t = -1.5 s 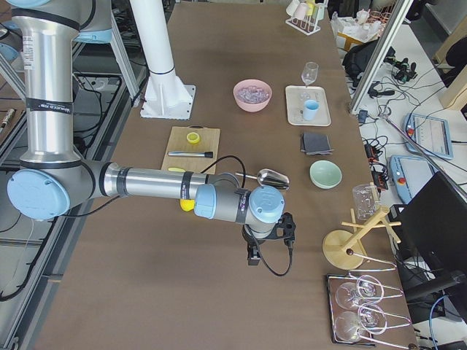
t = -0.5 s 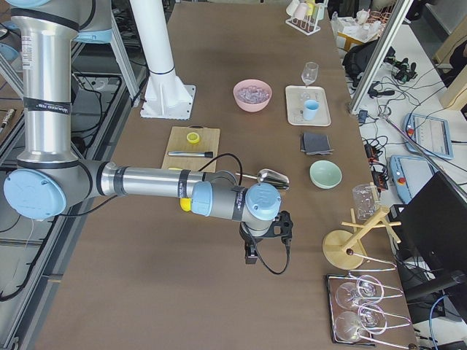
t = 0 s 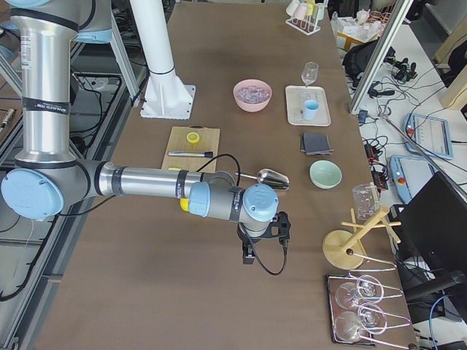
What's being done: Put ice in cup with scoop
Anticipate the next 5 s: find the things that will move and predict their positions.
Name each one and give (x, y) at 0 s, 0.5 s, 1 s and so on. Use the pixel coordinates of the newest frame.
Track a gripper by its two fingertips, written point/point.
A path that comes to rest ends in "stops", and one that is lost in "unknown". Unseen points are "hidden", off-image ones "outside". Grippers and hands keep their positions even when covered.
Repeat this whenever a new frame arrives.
metal ice scoop: (269, 179) (269, 179) (269, 179) (269, 179) (269, 179) (269, 179) (268, 178) (268, 168) (268, 157) (269, 146) (270, 135)
robot's left gripper: outside/(263, 4) (262, 7)/(263, 13) (265, 21)/(262, 27) (264, 37)/(257, 40) (253, 54)/(243, 55) (242, 68)/(230, 69) (234, 80)/(221, 80) (235, 81)/(221, 82) (243, 82)/(229, 84) (253, 84)/(238, 85) (258, 87)/(243, 88)
robot's right gripper: (245, 230)/(245, 257) (249, 220)/(249, 245) (254, 186)/(252, 208) (256, 169)/(253, 189) (250, 163)/(249, 181) (241, 168)/(240, 185) (243, 170)/(243, 185) (243, 176)/(243, 179) (241, 161)/(242, 164) (247, 151)/(248, 155) (249, 146)/(252, 149)

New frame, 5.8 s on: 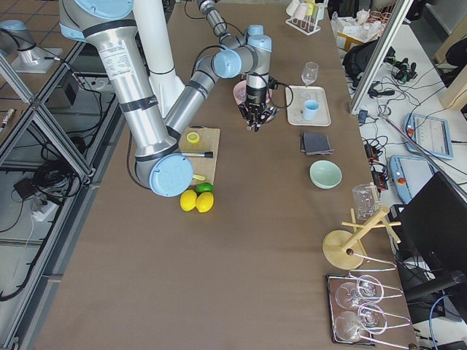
metal ice scoop: (264, 117) (261, 105) (258, 95) stops
robot's right gripper: (251, 130)/(255, 131) (247, 121)/(252, 122) (255, 104)/(259, 104) (253, 102)/(258, 102) (254, 104)/(258, 104) (251, 103)/(255, 104) (247, 102)/(252, 103) (247, 103)/(251, 103) (247, 104)/(251, 104) (246, 105)/(250, 105) (244, 109)/(248, 109)

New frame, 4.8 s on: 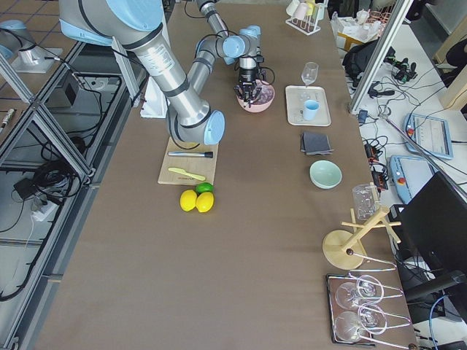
metal ice scoop: (255, 95) (255, 95) (255, 95) (255, 92) (255, 89) (273, 94) (289, 98) (291, 100) (293, 102) (296, 104) (298, 104)
robot's left gripper: (259, 91)/(244, 91) (259, 91)/(244, 91) (259, 91)/(244, 91) (259, 91)/(244, 90) (259, 91)/(244, 90) (259, 89)/(244, 89) (258, 83)/(243, 83) (258, 74)/(243, 74) (263, 65)/(249, 67) (269, 56)/(258, 60) (278, 34)/(269, 41)
robot's right gripper: (245, 107)/(249, 108) (244, 109)/(248, 109) (245, 109)/(248, 110) (243, 107)/(247, 108) (242, 104)/(245, 105) (254, 107)/(257, 110) (268, 112)/(271, 115) (277, 114)/(279, 117) (279, 107)/(281, 110) (277, 105)/(279, 107) (279, 103)/(282, 105)

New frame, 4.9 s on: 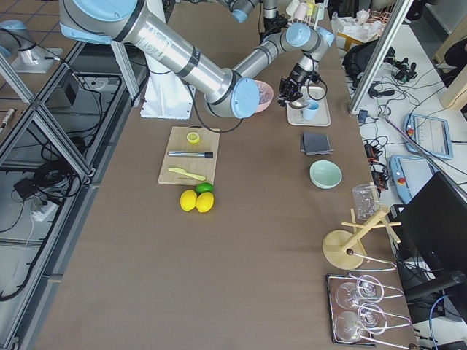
metal ice scoop: (298, 104) (301, 103) (305, 102) (297, 118) (287, 138) (280, 156) (274, 174) (269, 186) stops
robot's left gripper: (278, 37)/(268, 43) (271, 11)/(266, 19) (263, 2)/(262, 7) outside/(261, 4) stops
robot's right gripper: (279, 103)/(282, 106) (282, 99)/(285, 102) (285, 101)/(288, 103) (279, 112)/(282, 115) (261, 137)/(262, 141) (251, 167)/(251, 171) (248, 180)/(247, 184) (241, 183)/(241, 187) (240, 182)/(240, 188) (248, 170)/(247, 187) (272, 164)/(272, 184)

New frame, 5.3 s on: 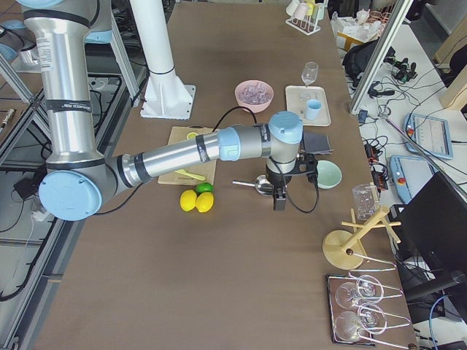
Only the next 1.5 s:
robot's right gripper: (275, 182)/(277, 205) (257, 221)/(258, 247) (255, 224)/(255, 251) (255, 225)/(255, 252)

